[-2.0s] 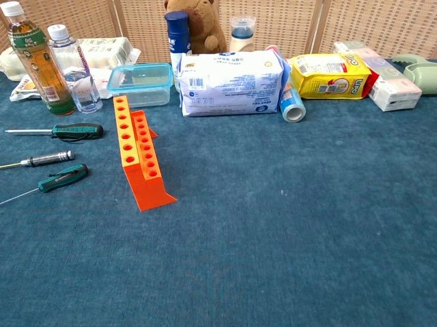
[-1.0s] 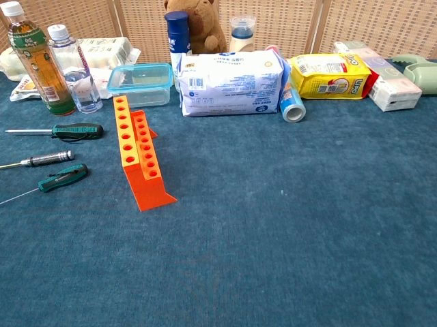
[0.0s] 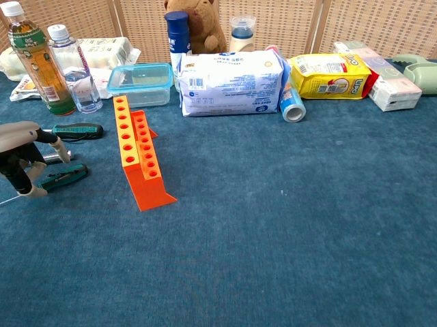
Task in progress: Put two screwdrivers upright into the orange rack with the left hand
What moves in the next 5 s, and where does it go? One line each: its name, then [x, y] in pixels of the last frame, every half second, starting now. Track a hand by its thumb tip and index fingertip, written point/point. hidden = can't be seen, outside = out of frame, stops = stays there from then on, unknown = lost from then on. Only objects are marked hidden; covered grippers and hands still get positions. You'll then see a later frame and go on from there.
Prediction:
green and black screwdriver: [55, 181] [55, 182] [53, 183] [51, 178] [45, 159] hidden hidden [12, 86] [36, 64] [60, 56] [76, 69]
left robot hand: [45, 193]/[68, 161] [56, 193]/[76, 166] [63, 193]/[78, 175] [60, 187]/[76, 172] [55, 168]/[72, 153] outside outside outside [17, 64]/[35, 19] [45, 54]/[56, 15] [66, 67]/[76, 32]

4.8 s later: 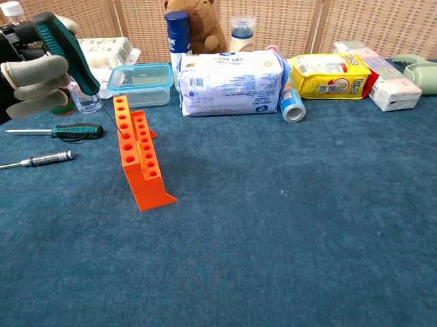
green and black screwdriver: [75, 65] [76, 74] [79, 81] [83, 86] [87, 89] [87, 88] [93, 92] [98, 97] [103, 105] [108, 116] [111, 121]
left robot hand: [66, 64]/[75, 29] [67, 72]/[77, 37] [69, 78]/[81, 44] [74, 84]/[86, 51] [79, 87]/[90, 55] [80, 86]/[92, 54] [85, 91]/[97, 59] [91, 96]/[102, 65] [96, 105]/[107, 74] [101, 116]/[112, 87] [103, 120]/[117, 92]

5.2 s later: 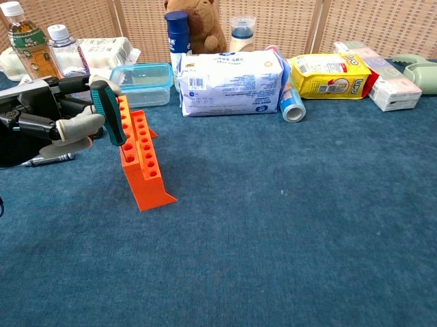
green and black screwdriver: [112, 121] [118, 139] [126, 143] stops
left robot hand: [103, 119]/[119, 92] [103, 125]/[118, 93] [91, 114]/[108, 75] [48, 103]/[64, 62] outside outside [0, 158]/[10, 128] [27, 160]/[40, 134] [44, 161]/[56, 143] [51, 165]/[63, 149] [53, 167]/[65, 151]

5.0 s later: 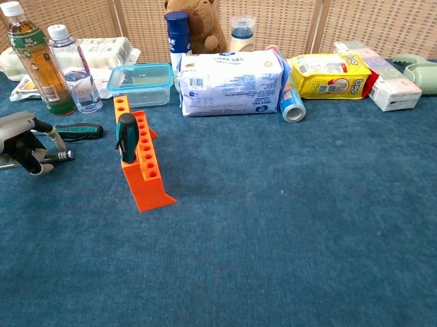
silver and black screwdriver: [42, 160] [42, 162] [41, 162] [41, 162] [41, 163] [40, 161] [41, 149] [43, 126] [32, 102] [29, 84] [33, 78]
left robot hand: [53, 167]/[65, 151] [52, 165]/[65, 153] [52, 164]/[64, 154] [52, 164]/[63, 155] [53, 166]/[64, 157] [53, 165]/[65, 157] [50, 152]/[62, 142] [38, 125]/[55, 114] [20, 99]/[40, 87] [12, 78]/[34, 67] [7, 65]/[32, 51]

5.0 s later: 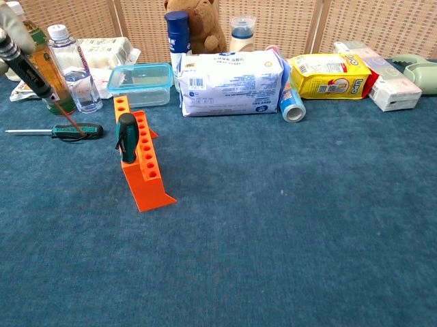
silver and black screwdriver: [33, 78] [55, 56] [76, 68] [80, 76] [81, 79] [85, 84] [91, 88] [93, 86] [96, 82] [99, 86] [107, 90]
left robot hand: [7, 65]/[32, 51] [36, 51]/[59, 32] [59, 65]/[81, 49] [63, 72]/[84, 59] [66, 76]/[85, 61] [69, 78]/[86, 65] [81, 88]/[95, 76] [84, 89]/[99, 77] [88, 86]/[103, 74] [90, 89]/[107, 79] [97, 92]/[113, 82]

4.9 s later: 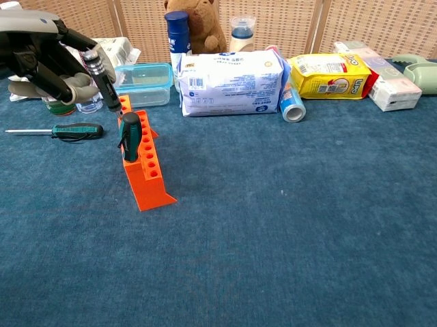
silver and black screwdriver: [106, 88] [108, 97] [109, 104] [110, 109] [110, 112] [112, 113] stops
left robot hand: [96, 91]/[113, 80] [100, 99]/[115, 90] [102, 105]/[117, 96] [103, 110]/[119, 101] [103, 111]/[121, 102] [103, 106]/[125, 90] [90, 81]/[115, 61] [74, 85]/[95, 60] [67, 27]/[85, 75] [75, 57]/[82, 92] [79, 60]/[87, 99]

